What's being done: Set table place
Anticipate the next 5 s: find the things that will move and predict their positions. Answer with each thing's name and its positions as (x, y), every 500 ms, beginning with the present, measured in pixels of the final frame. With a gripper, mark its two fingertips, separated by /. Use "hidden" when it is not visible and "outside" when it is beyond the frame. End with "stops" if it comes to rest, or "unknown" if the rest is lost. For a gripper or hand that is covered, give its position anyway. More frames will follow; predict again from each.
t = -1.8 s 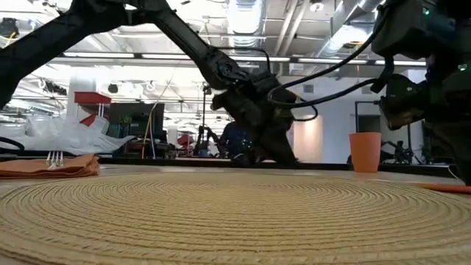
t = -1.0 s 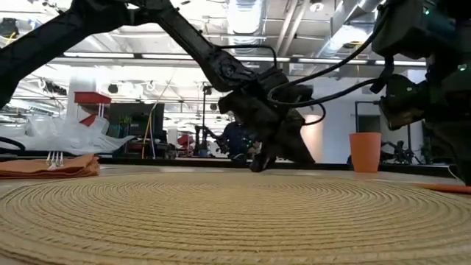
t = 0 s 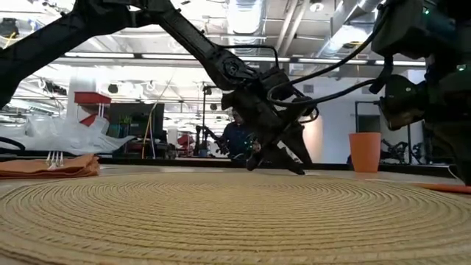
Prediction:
orange-handled knife: (439, 187) (439, 187) (439, 187) (418, 185) (364, 179) (356, 177) (355, 177) (349, 177) (338, 176) (325, 176) (307, 175)
left gripper: (304, 174)/(311, 165) (309, 175)/(318, 164) (316, 175)/(326, 164) (325, 175)/(332, 164) (328, 173)/(332, 164) (326, 164)/(333, 158) (299, 154)/(303, 150) (266, 164)/(271, 161) (246, 143)/(251, 140) (233, 136)/(237, 134) (236, 152)/(241, 150)
right gripper: (468, 185)/(470, 183) (468, 185)/(470, 183) (468, 185)/(470, 183) (450, 185)/(453, 182) (406, 180)/(412, 179) (398, 173)/(404, 172) (361, 167)/(366, 165) (351, 175)/(358, 175) (337, 163)/(343, 163) (330, 163)/(335, 163) (328, 176)/(334, 176)

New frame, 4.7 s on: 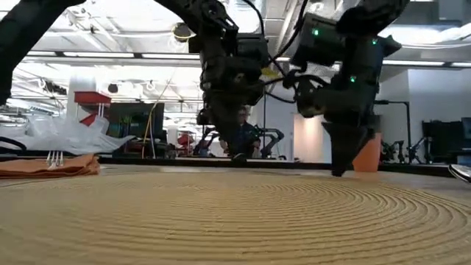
orange-handled knife: (316, 175) (300, 175) (302, 175) (304, 175) (306, 175) (310, 175) (312, 175) (312, 175) (312, 175) (309, 175) (296, 175)
left gripper: (233, 149)/(237, 146) (238, 155)/(244, 153) (242, 152)/(247, 149) (242, 151)/(247, 149) (242, 150)/(247, 148) (225, 143)/(230, 141) (215, 121)/(219, 120) (229, 132)/(233, 130) (224, 133)/(228, 131) (222, 136)/(226, 134) (207, 151)/(211, 149)
right gripper: (334, 176)/(340, 176) (323, 175)/(329, 175) (322, 177)/(332, 175) (322, 176)/(331, 175) (321, 175)/(329, 175) (323, 174)/(330, 174) (323, 172)/(329, 171) (327, 172)/(331, 171) (327, 170)/(331, 169) (325, 174)/(329, 172) (305, 174)/(311, 174)

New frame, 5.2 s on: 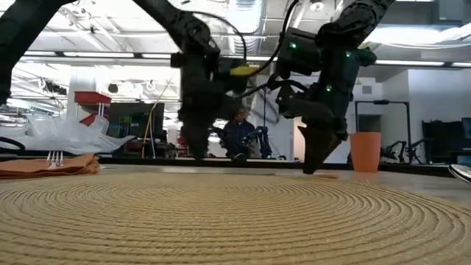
orange-handled knife: (296, 175) (298, 175) (310, 176) (317, 175) (320, 176) (323, 176) (329, 177) (335, 178) (335, 178) (385, 190) (418, 197)
left gripper: (197, 160)/(202, 158) (200, 156)/(205, 154) (208, 162)/(212, 160) (217, 174)/(222, 172) (226, 177)/(232, 175) (236, 177)/(242, 176) (241, 177)/(247, 175) (246, 176)/(252, 174) (247, 176)/(253, 174) (251, 176)/(257, 174) (262, 151)/(268, 149)
right gripper: (305, 174)/(311, 174) (308, 174)/(316, 174) (322, 172)/(327, 170) (329, 164)/(334, 163) (322, 167)/(326, 167) (311, 174)/(316, 174) (315, 169)/(320, 169) (319, 165)/(325, 164) (331, 158)/(336, 157) (313, 129)/(318, 128) (332, 108)/(338, 108)

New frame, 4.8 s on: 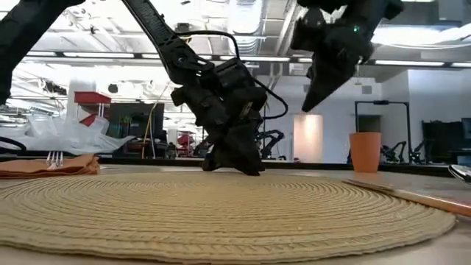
round woven placemat: (222, 215) (224, 215) (224, 215) (231, 215) (237, 215) (241, 214) (244, 213) (240, 212) (244, 211) (250, 210) (243, 207)
orange-handled knife: (416, 197) (422, 197) (422, 197) (429, 195) (435, 193) (439, 192) (440, 192) (439, 192) (436, 192) (435, 192) (430, 192)
left gripper: (254, 176)/(260, 174) (275, 113)/(280, 110) (196, 151)/(201, 149) (207, 171)/(214, 169) (218, 186)/(225, 185) (223, 186)/(231, 185) (224, 186)/(232, 185) (227, 186)/(234, 185) (232, 185)/(238, 184) (235, 185)/(242, 184) (239, 184)/(246, 183)
right gripper: (302, 111)/(307, 111) (376, 104)/(385, 104) (372, 127)/(380, 127) (378, 150)/(385, 149) (392, 168)/(400, 166) (431, 166)/(441, 164) (432, 176)/(441, 174) (421, 188)/(430, 187) (414, 185)/(422, 185) (412, 186)/(420, 186) (391, 186)/(397, 185)

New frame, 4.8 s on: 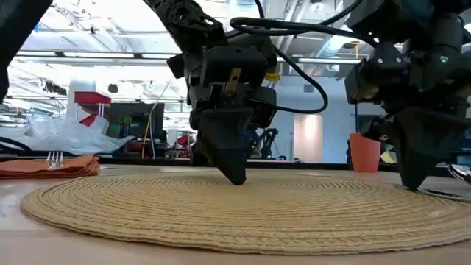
round woven placemat: (250, 210) (232, 202) (228, 201) (228, 201) (228, 201) (228, 201) (228, 201) (220, 200) (189, 194) stops
orange-handled knife: (436, 193) (421, 191) (419, 191) (419, 191) (419, 191) (419, 191) (419, 191) (414, 191) (392, 191) stops
left gripper: (236, 185)/(243, 184) (244, 182)/(250, 180) (255, 178)/(261, 175) (255, 179)/(262, 177) (255, 179)/(262, 177) (255, 179)/(262, 177) (256, 179)/(262, 177) (261, 177)/(267, 174) (268, 174)/(275, 172) stops
right gripper: (408, 188)/(415, 188) (365, 183)/(370, 182) (336, 157)/(341, 158) (398, 163)/(406, 162) (405, 169)/(413, 167) (418, 176)/(427, 175) (432, 184)/(442, 183) (417, 188)/(432, 189) (365, 174)/(372, 174) (425, 173)/(432, 172) (470, 198)/(470, 198)

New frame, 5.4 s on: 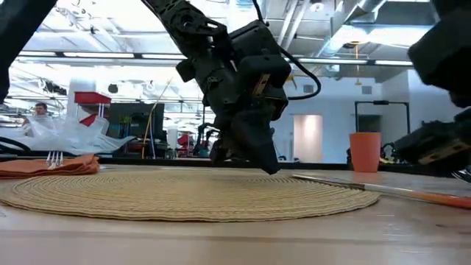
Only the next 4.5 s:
round woven placemat: (189, 194) (189, 194) (189, 194) (186, 194) (183, 193) (190, 195) (208, 202) (225, 205) (241, 195) (250, 189)
orange-handled knife: (392, 191) (384, 189) (377, 188) (366, 186) (369, 186) (374, 187) (363, 185) (355, 184) (358, 183) (360, 183)
left gripper: (271, 174)/(277, 172) (272, 174)/(278, 172) (273, 173)/(279, 171) (277, 172)/(283, 169) (270, 176)/(276, 173) (266, 183)/(272, 180) (281, 185)/(288, 182) (295, 184)/(302, 182) (300, 173)/(307, 171) (265, 169)/(271, 167)
right gripper: (470, 210)/(470, 208) (453, 208)/(460, 207) (435, 206)/(449, 207) (401, 189)/(414, 190) (442, 183)/(451, 183) (453, 194)/(459, 194) (422, 190)/(430, 190) (396, 184)/(404, 185) (382, 172)/(390, 173) (364, 164)/(371, 165)

